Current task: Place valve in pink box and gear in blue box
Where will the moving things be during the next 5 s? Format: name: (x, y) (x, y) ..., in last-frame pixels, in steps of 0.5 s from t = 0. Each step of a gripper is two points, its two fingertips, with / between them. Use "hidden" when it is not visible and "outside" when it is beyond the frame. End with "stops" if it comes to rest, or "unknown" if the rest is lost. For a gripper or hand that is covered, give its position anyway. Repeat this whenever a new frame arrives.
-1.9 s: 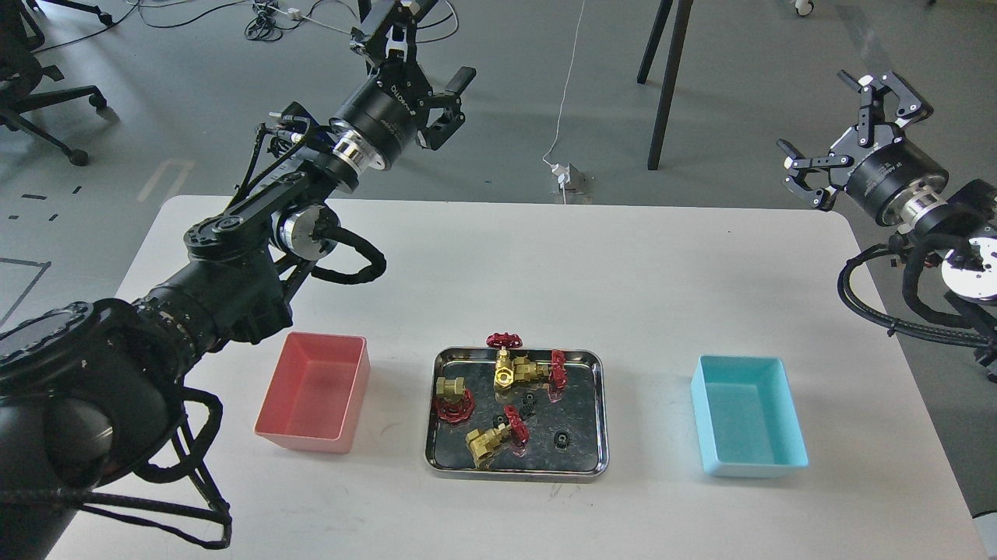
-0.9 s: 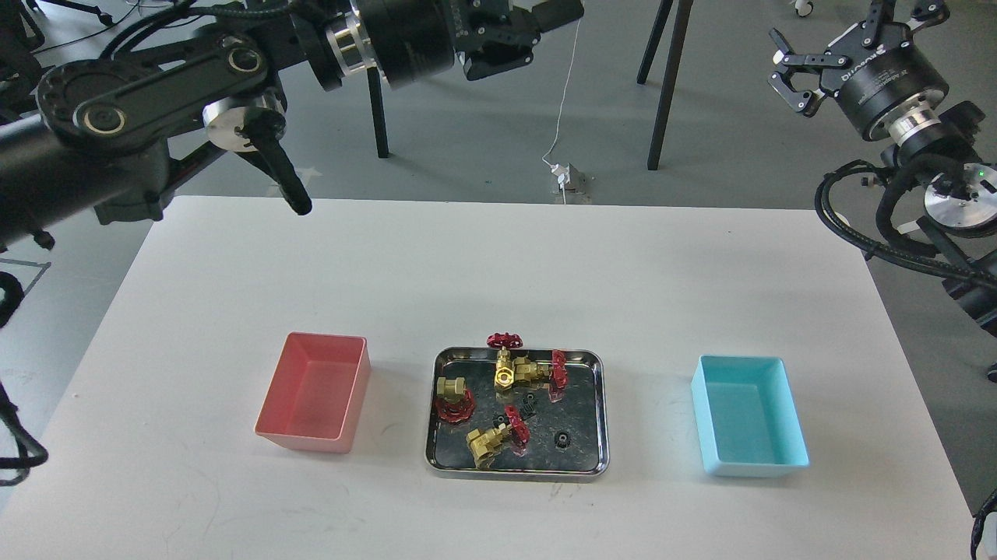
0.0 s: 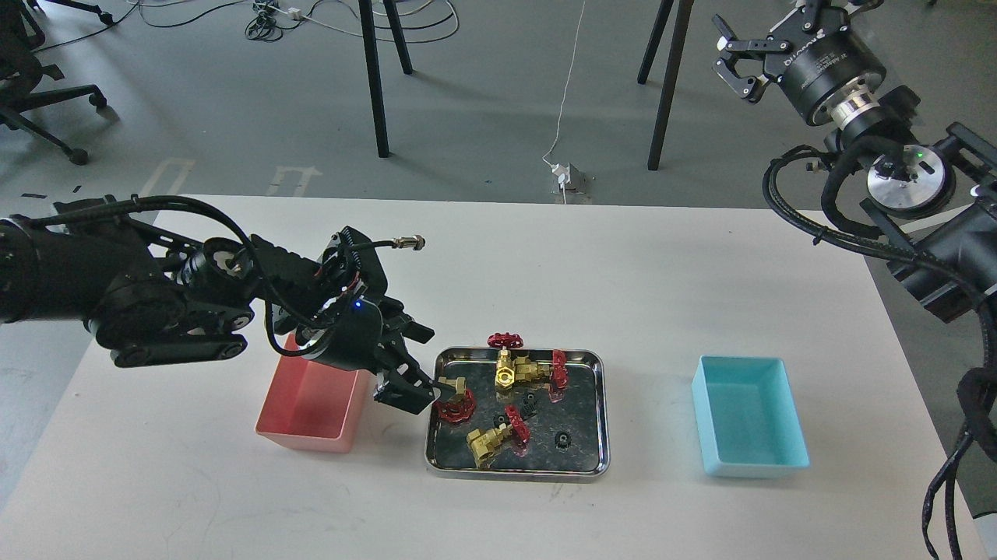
brass valve with red handwheel: (453, 400) (453, 400) (457, 398) (455, 380) (371, 321) (330, 358) (319, 380) (310, 392) stops
robot's left gripper: (440, 399)/(419, 347) (462, 407)/(447, 367) (457, 399)/(452, 386) (456, 371)/(454, 366) (369, 296)/(366, 292) (310, 341)/(308, 337) (304, 377)/(301, 371) (320, 401)/(299, 361) (348, 232)/(308, 212) outside outside/(348, 9)
robot's right gripper: outside/(718, 17) outside/(725, 25) outside/(726, 39) outside/(726, 41) outside outside outside outside (644, 42)/(656, 105) (553, 365)/(592, 319) (564, 402)/(583, 369)

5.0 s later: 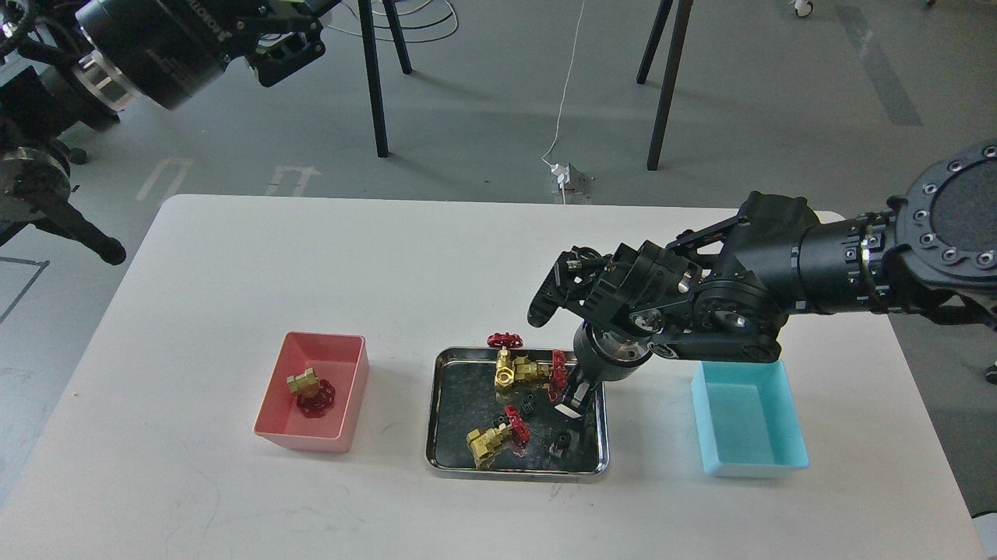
small black gear: (562, 440) (562, 440) (562, 440) (562, 440) (562, 440) (562, 440) (562, 440) (562, 440) (562, 448) (568, 380) (706, 381)
robot's left gripper: outside/(348, 10) outside/(374, 31) outside/(380, 49) outside/(389, 63) outside/(399, 77) outside/(400, 82) outside/(404, 89) (363, 4)/(403, 92) (364, 12)/(403, 99) (383, 16)/(421, 103) (419, 39)/(454, 122)
robot's right gripper: (565, 402)/(584, 369) (553, 435)/(572, 403) (563, 452)/(582, 421) (561, 443)/(580, 414) (550, 444)/(570, 416) (550, 446)/(567, 423) (550, 445)/(565, 425) (549, 448)/(563, 431) (562, 446)/(568, 439) (539, 391)/(545, 385) (728, 375)/(743, 373)

